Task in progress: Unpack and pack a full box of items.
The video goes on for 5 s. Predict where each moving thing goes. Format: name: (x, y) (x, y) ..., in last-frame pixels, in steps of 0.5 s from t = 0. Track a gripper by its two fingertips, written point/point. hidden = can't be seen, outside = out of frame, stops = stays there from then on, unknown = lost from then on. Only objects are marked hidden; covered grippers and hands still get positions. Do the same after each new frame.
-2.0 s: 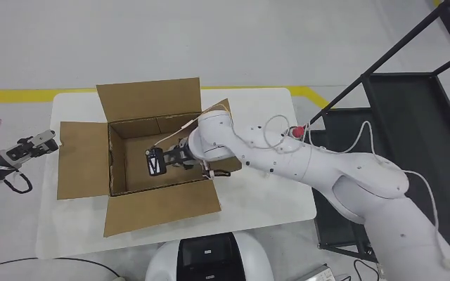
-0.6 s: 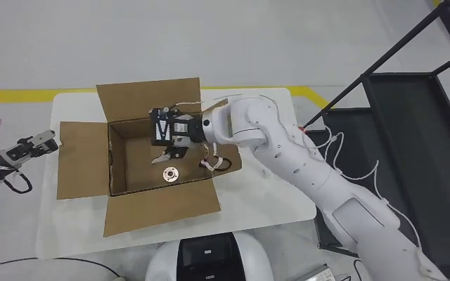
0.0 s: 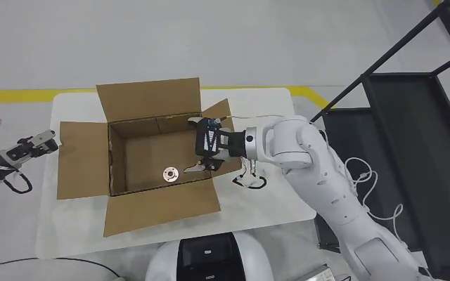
dark metal cylinder: hidden (291, 169) (291, 169) (291, 169) (291, 169) (291, 169) (291, 169) (291, 169) (290, 169) (282, 168) (267, 162)
robot's right gripper: (186, 176)/(191, 121) (209, 160)/(222, 111) (270, 170)/(292, 130) (267, 173)/(287, 132) (304, 168)/(330, 135) (304, 186)/(329, 161) (290, 183)/(314, 160) (283, 185)/(306, 162) (281, 181)/(297, 165) (278, 177)/(285, 167) (264, 168)/(271, 155)

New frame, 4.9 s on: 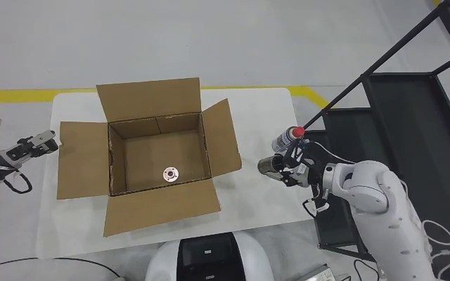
dark metal cylinder: (271, 164) (250, 152) (230, 139) (209, 134) (189, 164) (192, 168) (194, 172) stops
robot's right gripper: (266, 173)/(273, 160) (262, 156)/(269, 142) (258, 153)/(265, 139) (197, 144)/(201, 127) (177, 170)/(179, 154) (177, 174)/(179, 159) (172, 184)/(176, 145) (168, 160)/(176, 112) (228, 147)/(244, 100) (276, 148)/(305, 116) (288, 155)/(319, 128)

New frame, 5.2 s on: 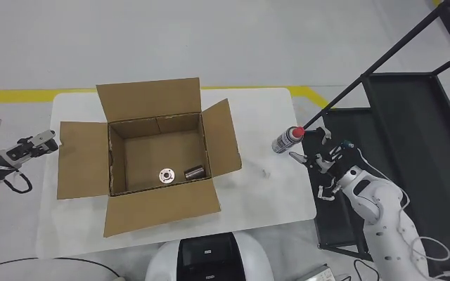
WD-40 spray can with red cap: (288, 139) (288, 139) (288, 139) (288, 139) (285, 127) (281, 113) (253, 102) (200, 131) (189, 136) (177, 131) (148, 154)
robot's right gripper: (288, 155)/(319, 128) (287, 153)/(319, 136) (273, 149)/(304, 134) (271, 146)/(301, 134) (274, 139)/(297, 131) (273, 117)/(288, 111) (237, 106)/(250, 90) (181, 141)/(192, 124) (179, 142)/(191, 127) (166, 140)/(180, 124) (136, 159)/(151, 148)

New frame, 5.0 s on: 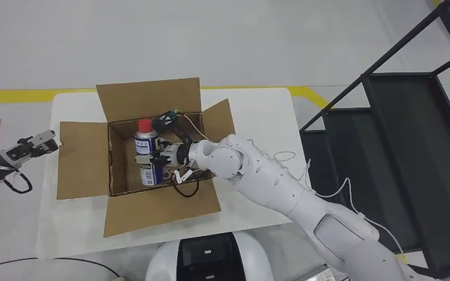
WD-40 spray can with red cap: (148, 154) (148, 163) (140, 169) (134, 172) (145, 169) (150, 168) stops
robot's left gripper: (56, 138)/(51, 133) (56, 138)/(51, 133) (56, 138)/(51, 133) (55, 138)/(51, 132) (44, 160)/(40, 152) (44, 160)/(40, 152) (44, 160)/(40, 152) (48, 160)/(46, 153) (64, 164)/(55, 159) (70, 141)/(48, 135) (104, 132)/(84, 131)
robot's right gripper: (136, 159)/(151, 148) (139, 170)/(154, 159) (126, 168)/(156, 148) (119, 129)/(143, 118) (179, 108)/(198, 105) (189, 114)/(206, 111) (189, 114)/(206, 111) (187, 112)/(203, 109) (221, 96)/(236, 101) (237, 110)/(250, 119) (201, 133)/(204, 144)

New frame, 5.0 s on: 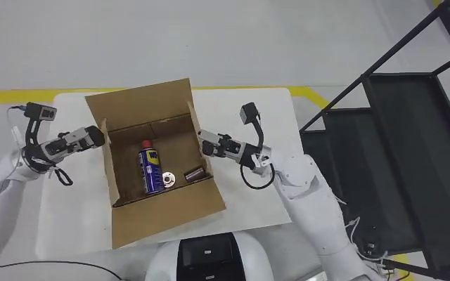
robot's left gripper: (104, 132)/(84, 131) (128, 142)/(121, 143) (129, 145)/(128, 158) (122, 140)/(120, 159) (57, 114)/(55, 127) (51, 114)/(47, 131) (64, 126)/(58, 141) (73, 122)/(72, 133) (78, 123)/(79, 134) (95, 108)/(105, 121) (89, 90)/(96, 97)
robot's right gripper: (201, 133)/(204, 144) (168, 162)/(185, 166) (166, 176)/(189, 174) (169, 161)/(189, 162) (211, 177)/(230, 180) (202, 195)/(217, 201) (191, 158)/(203, 171) (178, 154)/(192, 163) (172, 157)/(187, 164) stops

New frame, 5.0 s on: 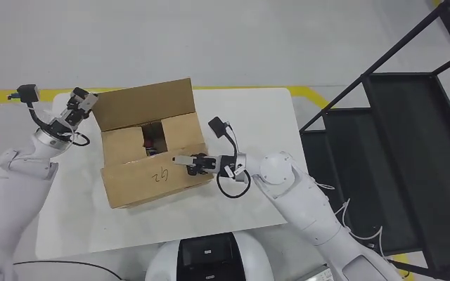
robot's left gripper: (89, 90)/(96, 97) (86, 108)/(72, 119) (89, 123)/(73, 133) (97, 110)/(102, 121) (96, 101)/(109, 111) (100, 92)/(106, 101) (103, 116)/(94, 129) (120, 139)/(112, 150) (116, 146)/(103, 150) (116, 157)/(105, 158) (117, 163)/(110, 162)
robot's right gripper: (174, 159)/(188, 166) (170, 162)/(185, 167) (170, 161)/(186, 165) (170, 158)/(187, 162) (172, 157)/(188, 161) (169, 159)/(187, 162) (165, 161)/(182, 164) (165, 162)/(185, 163) (166, 168)/(190, 165) (167, 167)/(191, 164) (168, 160)/(191, 158)

